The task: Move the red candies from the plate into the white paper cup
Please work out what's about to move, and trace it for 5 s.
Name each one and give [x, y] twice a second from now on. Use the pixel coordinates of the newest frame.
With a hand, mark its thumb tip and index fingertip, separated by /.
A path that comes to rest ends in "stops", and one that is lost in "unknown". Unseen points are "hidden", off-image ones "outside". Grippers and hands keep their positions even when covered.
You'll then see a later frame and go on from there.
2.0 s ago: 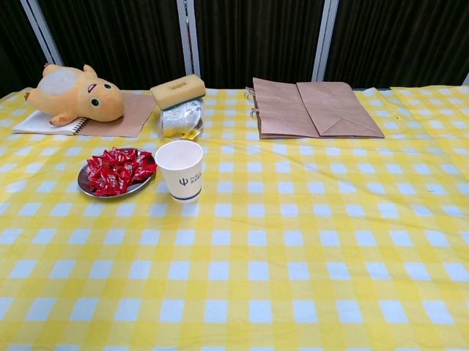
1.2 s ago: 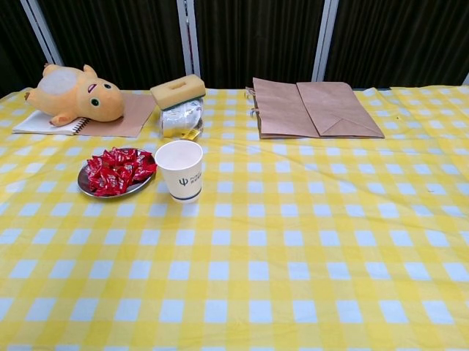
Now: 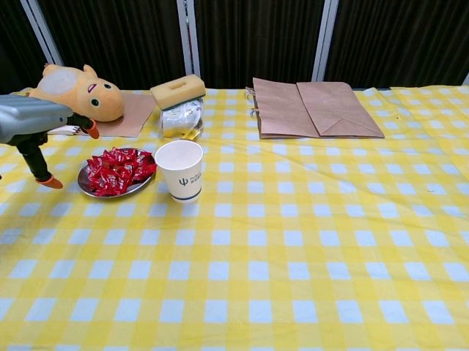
red wrapped candy: [112, 162] [112, 162] [112, 163] [114, 160] [114, 160] [115, 161] [115, 163] [115, 164] [113, 162] [110, 158] [109, 149]
red wrapped candy: [110, 178] [110, 178] [112, 177] [118, 174] [118, 174] [120, 173] [120, 173] [120, 173] [116, 171] [111, 168] [106, 163]
red wrapped candy: [105, 187] [105, 187] [107, 187] [113, 184] [113, 184] [117, 184] [117, 184] [117, 183] [116, 183] [116, 183] [113, 184]
red wrapped candy: [95, 167] [95, 167] [94, 167] [97, 166] [97, 166] [95, 167] [95, 169] [94, 171] [89, 172] [80, 170] [79, 163]
five-fingered robot hand: [61, 186]/[96, 137] [91, 190]/[120, 150] [94, 194]/[122, 157] [101, 189]/[124, 156] [102, 186]/[125, 151] [107, 187]/[130, 156] [107, 190]/[133, 155] [108, 189]/[130, 158] [106, 183]/[124, 159] [104, 175]/[117, 157] [108, 163]/[114, 151]

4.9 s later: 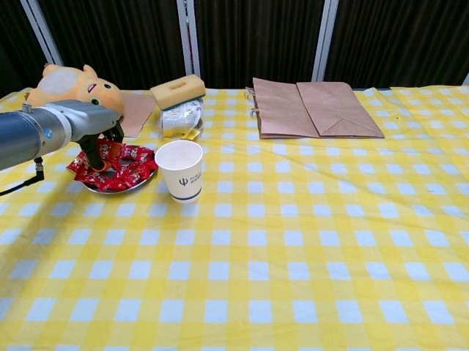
red wrapped candy: [109, 153] [106, 135] [122, 114] [150, 117] [170, 128] [171, 132] [171, 161] hidden hidden hidden hidden
five-fingered robot hand: [108, 166]/[114, 154] [107, 149]/[112, 136] [124, 130]/[127, 119] [152, 133]/[156, 122] [170, 145]/[176, 133] [171, 148]/[177, 136] [173, 152]/[179, 141] [172, 142]/[181, 126] [119, 150]/[135, 128] [82, 167]/[101, 142] [88, 183]/[106, 160]

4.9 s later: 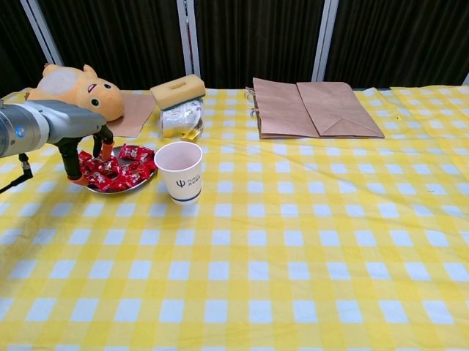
red wrapped candy: [108, 166] [109, 167] [110, 173] [109, 171] [108, 172] [111, 173] [112, 168] [108, 159] [105, 143] [114, 129] [147, 128]
five-fingered robot hand: [87, 183]/[105, 159] [92, 186]/[110, 161] [102, 186]/[118, 166] [99, 183]/[114, 161] [98, 184]/[114, 163] [105, 183]/[117, 167] [108, 178]/[116, 162] [103, 167]/[111, 152] [101, 150]/[107, 137] [109, 136]/[115, 123] [143, 136]/[148, 121]

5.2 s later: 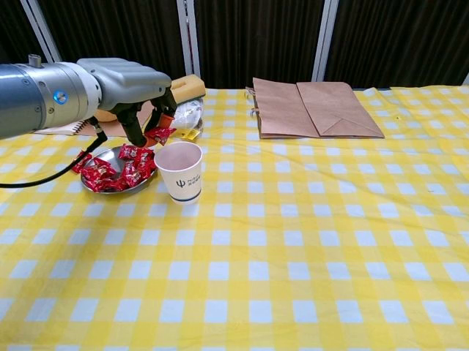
red wrapped candy: [160, 135] [188, 164] [183, 169] stops
five-fingered robot hand: [155, 142]/[162, 128] [170, 151]/[175, 144] [170, 142]/[180, 128] [106, 155]/[123, 131] [87, 173]/[104, 148] [87, 185]/[103, 160] [96, 186]/[112, 161] [100, 187]/[114, 162] [100, 189]/[112, 167] [111, 190]/[123, 167] [112, 189]/[125, 168]

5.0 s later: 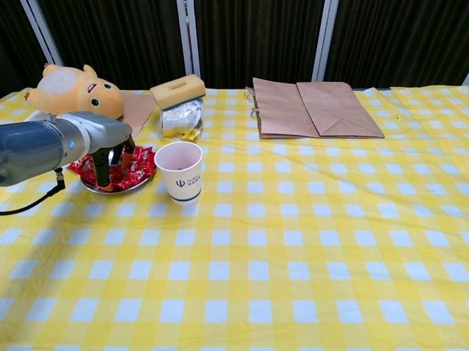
red wrapped candy: [115, 178] [112, 178] [111, 179] [110, 180] [108, 178] [105, 177] [112, 168] [136, 129] [162, 132] [180, 145] [177, 167]
five-fingered robot hand: [112, 189]/[125, 168] [109, 169]/[123, 145] [106, 178]/[121, 154] [105, 188]/[118, 167] [105, 187]/[115, 171] [102, 186]/[110, 172] [109, 175]/[116, 162] [134, 136]/[141, 122] [160, 140]/[167, 126] [179, 154]/[186, 137] [166, 145]/[176, 129]

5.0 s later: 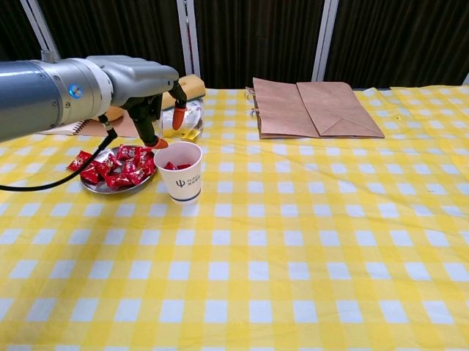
red wrapped candy: [79, 162] [79, 162] [79, 162] [79, 162] [80, 162] [80, 162] [72, 161] [71, 127] [127, 119] [166, 131] [177, 145]
five-fingered robot hand: [166, 145]/[176, 129] [107, 147]/[121, 122] [63, 155]/[83, 121] [66, 166]/[79, 143] [75, 169]/[85, 152] [78, 169]/[85, 156] [71, 167]/[75, 158] [71, 133]/[75, 121] [126, 124]/[131, 112] [165, 136]/[171, 122] [177, 151]/[183, 136]

